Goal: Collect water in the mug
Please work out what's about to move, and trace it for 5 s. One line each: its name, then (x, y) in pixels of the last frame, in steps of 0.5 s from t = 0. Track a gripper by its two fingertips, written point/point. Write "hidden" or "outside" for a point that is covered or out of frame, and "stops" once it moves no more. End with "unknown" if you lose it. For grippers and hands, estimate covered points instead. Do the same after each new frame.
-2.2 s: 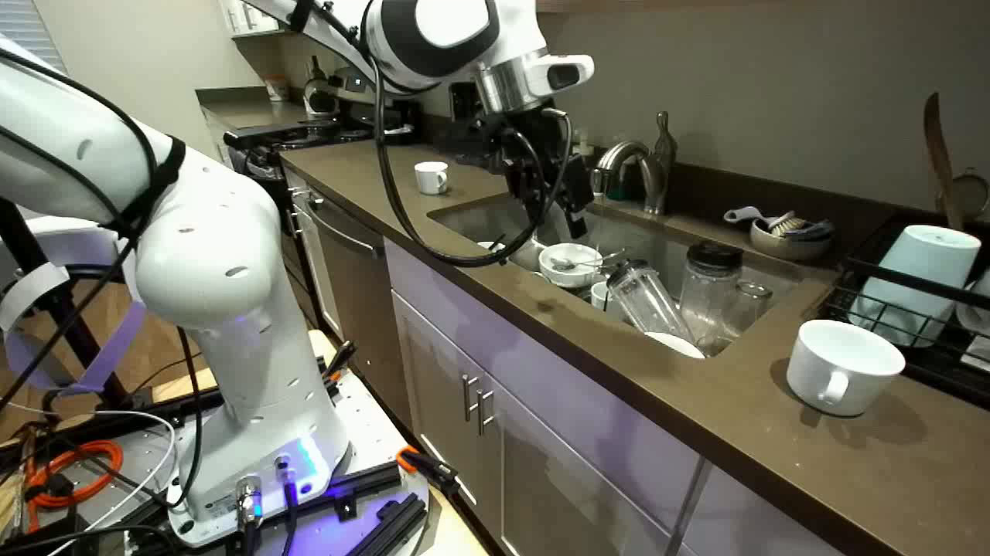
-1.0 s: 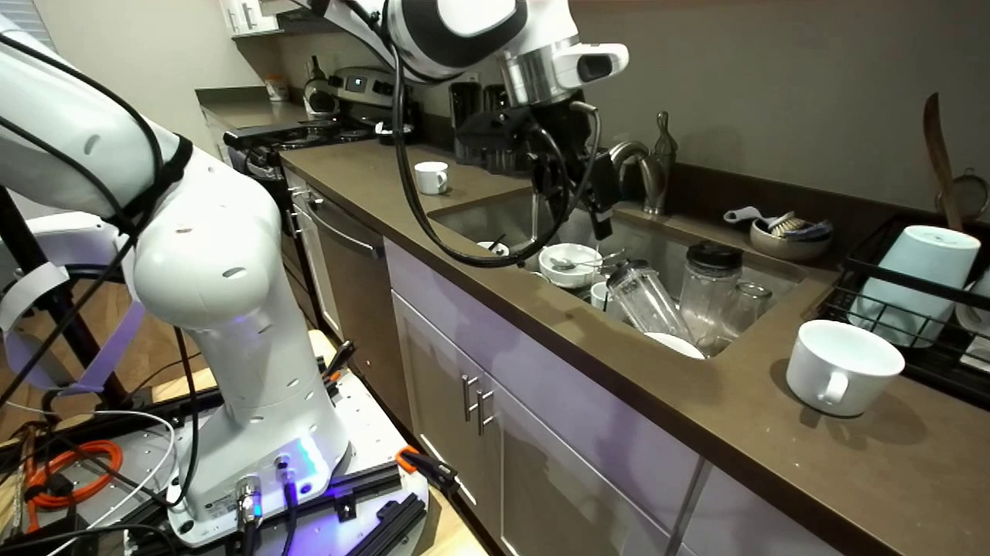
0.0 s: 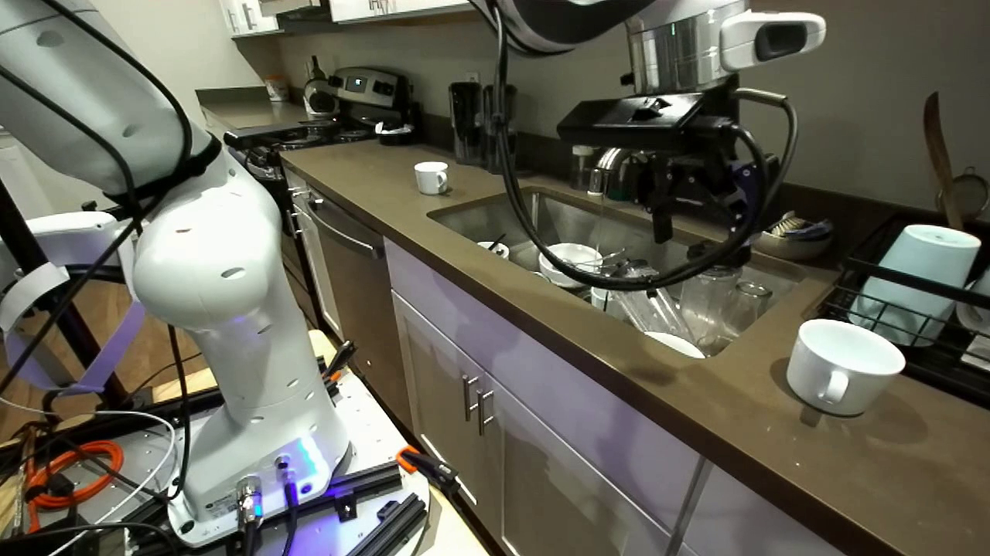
gripper: (738, 265)/(668, 243) (751, 269)/(679, 245) (748, 290)/(678, 262) (804, 302)/(718, 271) (856, 328)/(756, 293) (875, 356)/(770, 316) (875, 355)/(770, 315) (890, 394)/(777, 345) (901, 423)/(785, 372) (881, 416)/(776, 372) (881, 422)/(791, 385)

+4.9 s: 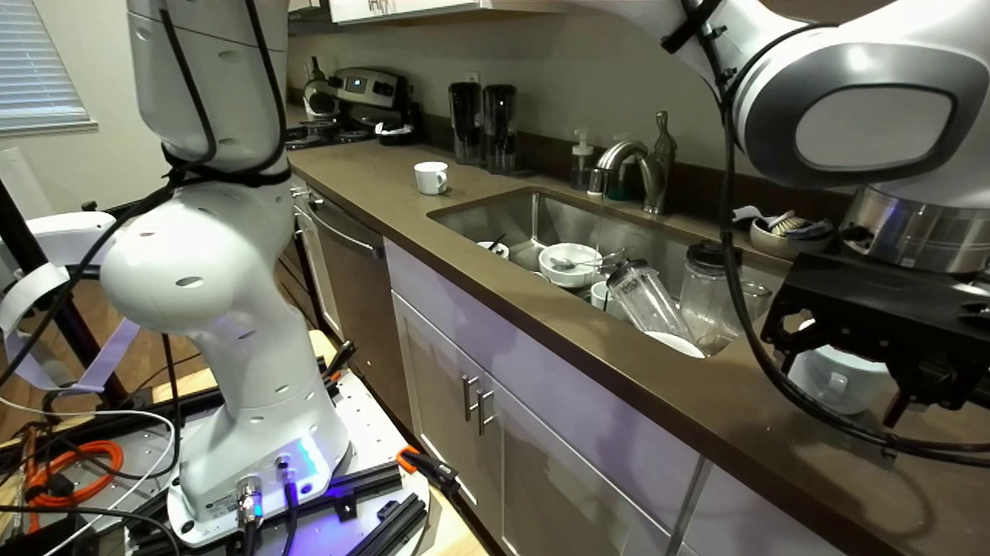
large white mug: (845, 368) (849, 366) (853, 366) (857, 366) (860, 366) (858, 364) (857, 361) (857, 361) (841, 345) (823, 326) (763, 304)
gripper: (883, 421)/(786, 381) (874, 421)/(800, 391) (870, 420)/(808, 395) (876, 419)/(823, 397) (876, 422)/(817, 398) (849, 408)/(825, 399) (854, 408)/(820, 395) (845, 405)/(828, 398) (843, 406)/(826, 399) (828, 376)/(811, 370) (758, 345)/(743, 340)

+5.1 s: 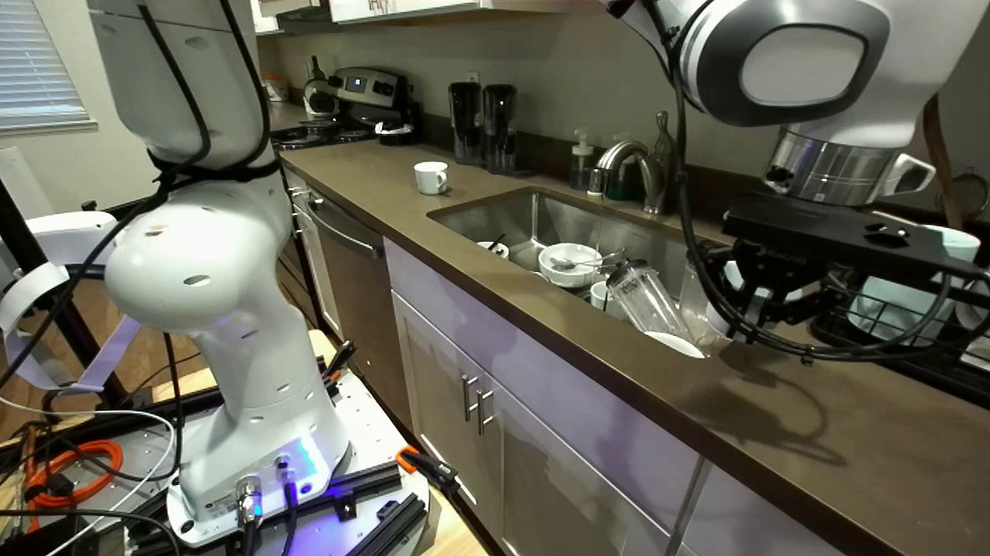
large white mug: (753, 301) (681, 279) (611, 247) (582, 225) (583, 221) (590, 221) (597, 221) stops
gripper: (747, 341)/(733, 336) (673, 315)/(662, 312) (605, 272)/(597, 270) (573, 248)/(566, 246) (592, 248)/(586, 246) stops

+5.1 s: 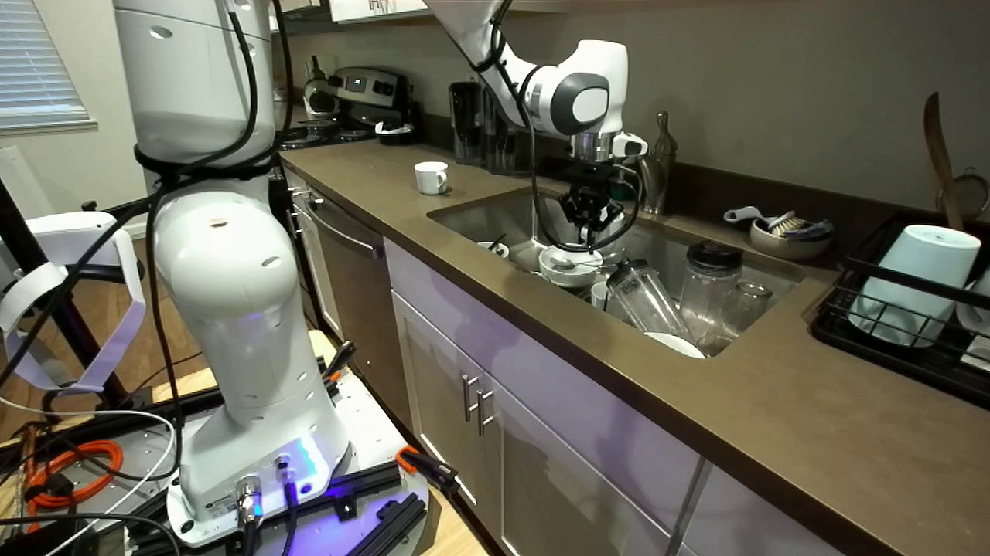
large white mug: (597, 226) (597, 226) (597, 226) (597, 226) (597, 226) (597, 226) (597, 226) (597, 226) (598, 234) (607, 242) (624, 248)
gripper: (590, 246)/(583, 244) (590, 246)/(583, 244) (590, 246)/(583, 244) (590, 246)/(583, 244) (590, 246)/(583, 244) (590, 246)/(583, 245) (590, 247)/(583, 245) (589, 247)/(583, 245) (589, 247)/(583, 246) (595, 264)/(588, 262) (611, 269)/(604, 267)

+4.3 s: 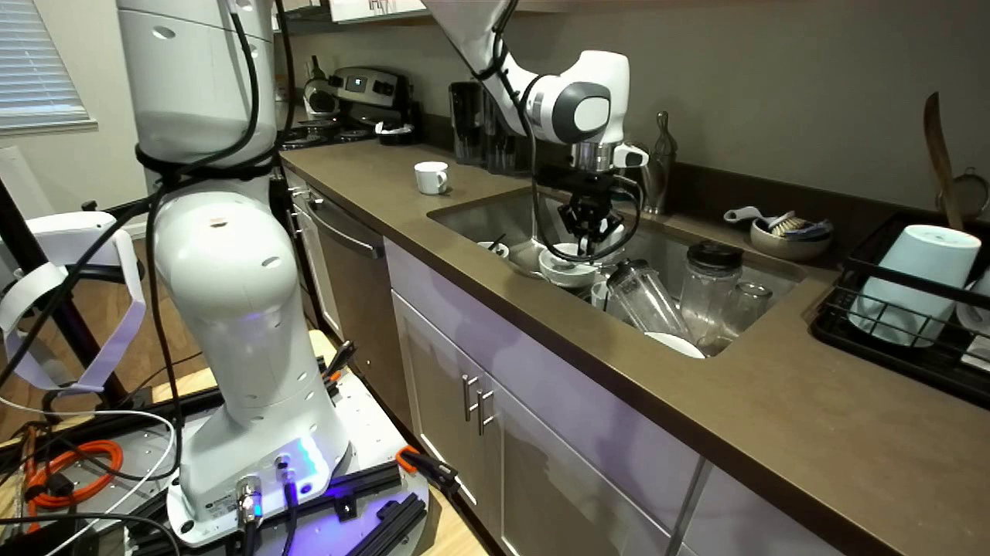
large white mug: (599, 239) (616, 246) (633, 252) (661, 260) (697, 272) (727, 288) (754, 301) (774, 321) (802, 341) (823, 352) (832, 357)
gripper: (589, 256)/(583, 254) (603, 268)/(597, 266) (621, 270)/(613, 268) (645, 280)/(637, 277) (674, 294)/(666, 291) (695, 310)/(687, 306) (716, 319)/(709, 314) (729, 339)/(722, 333) (753, 361)/(747, 353) (777, 375)/(769, 364) (806, 373)/(775, 340)

